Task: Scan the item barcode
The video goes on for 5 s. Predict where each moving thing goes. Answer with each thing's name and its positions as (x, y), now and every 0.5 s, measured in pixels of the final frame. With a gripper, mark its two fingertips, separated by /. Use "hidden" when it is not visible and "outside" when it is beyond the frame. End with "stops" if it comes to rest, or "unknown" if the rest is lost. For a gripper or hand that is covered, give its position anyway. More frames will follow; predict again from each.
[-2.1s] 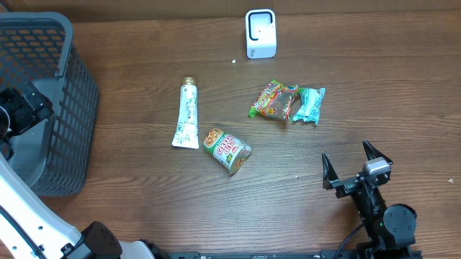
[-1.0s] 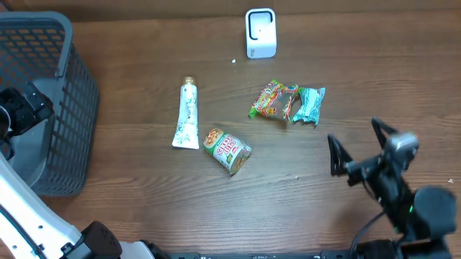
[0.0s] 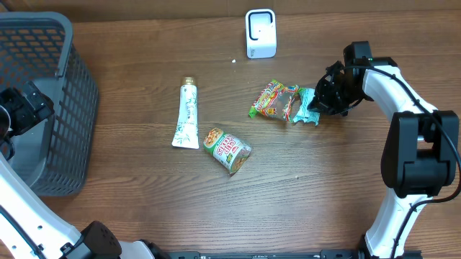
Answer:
light blue packet: (308, 106) (308, 105) (309, 106) (324, 102) (326, 102) (325, 103) (326, 98) (320, 76) (303, 65) hidden hidden
robot's right gripper: (309, 108)/(309, 108) (320, 59)/(341, 68) (299, 105)/(318, 112) (345, 79)/(377, 87) (334, 91)/(357, 96) (332, 107)/(337, 108) (333, 108)/(334, 108) (332, 71)/(333, 71) (310, 65)/(310, 65) outside outside

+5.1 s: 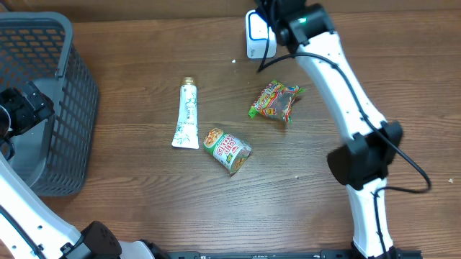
light blue packet: hidden hidden hidden hidden hidden hidden hidden (366, 103) (386, 114) (419, 132) hidden
robot's right gripper: outside outside (274, 5)/(274, 5) (281, 8)/(281, 8) (281, 7)/(281, 7) (284, 8)/(284, 8) (388, 42)/(388, 42) (383, 92)/(383, 92) (407, 110)/(407, 110) (416, 121)/(433, 152) (387, 72)/(409, 97)

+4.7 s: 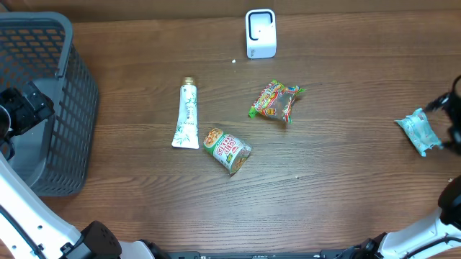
green candy bag: (275, 101) (275, 101) (275, 101) (275, 101) (276, 102) (276, 102) (267, 99) (282, 90) (277, 109) (281, 108) (284, 108)
robot's right gripper: (423, 108)/(443, 140) (336, 65)/(361, 81) (274, 85)/(304, 84) (246, 110)/(266, 90) (258, 118)/(273, 99) (276, 109)/(279, 105) (259, 96)/(259, 96) (276, 85)/(276, 85) (274, 103)/(278, 104) (306, 90)/(323, 92) (300, 88)/(300, 88)

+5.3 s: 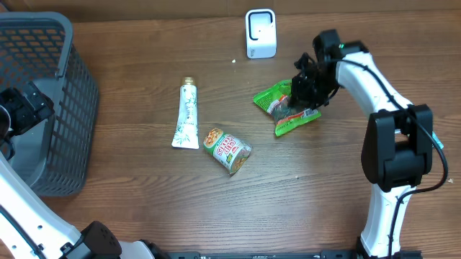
green candy bag: (286, 107) (292, 109) (298, 112) (296, 113) (290, 115) (290, 115) (289, 115) (282, 113) (290, 88) (304, 50) (299, 37)
robot's right gripper: (290, 107)/(290, 107) (289, 111)/(303, 113) (299, 90)/(315, 91) (313, 120)/(326, 122) (289, 104)/(307, 106) (295, 89)/(318, 76) (286, 119)/(305, 109) (289, 119)/(291, 119) (304, 91)/(305, 92) (311, 50)/(312, 50) (316, 53)/(317, 53)

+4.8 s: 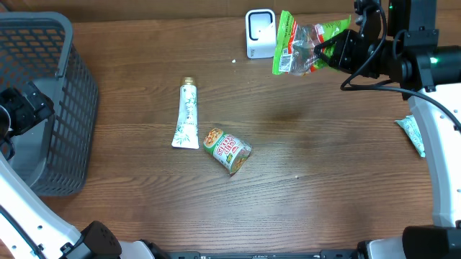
light blue packet: (419, 132) (419, 132) (419, 132) (419, 132) (419, 132) (419, 132) (419, 132) (419, 132) (419, 132) (419, 132) (430, 142)
green candy bag: (308, 44) (284, 27) (272, 16) (267, 9) (263, 3) (261, 1) (268, 1) (248, 9) (304, 42) (380, 83) (401, 113)
robot's right gripper: (316, 52)/(317, 52) (310, 44)/(310, 44) (293, 3)/(293, 3) outside (265, 1)/(265, 1) (263, 0)/(263, 0) outside (259, 7)/(259, 7) (314, 37)/(314, 37) (399, 95)/(399, 96) (402, 96)/(418, 127)

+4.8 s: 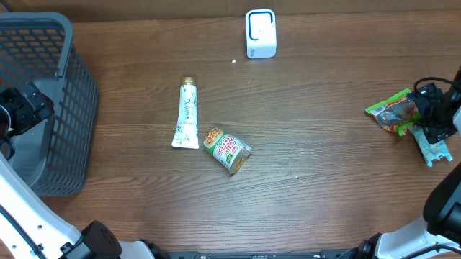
instant noodle cup: (228, 150) (228, 150) (228, 150) (228, 150) (228, 150) (232, 139) (237, 127) (241, 121) (238, 135) (236, 148) (236, 153)
robot's right gripper: (410, 100)/(425, 130) (385, 63)/(407, 88) (254, 117)/(282, 116) (226, 148)/(255, 141) (222, 153)/(244, 129) (221, 165)/(238, 137) (240, 137)/(261, 112) (249, 131)/(272, 110) (225, 99)/(253, 94) (210, 137)/(237, 132) (223, 146)/(247, 127)

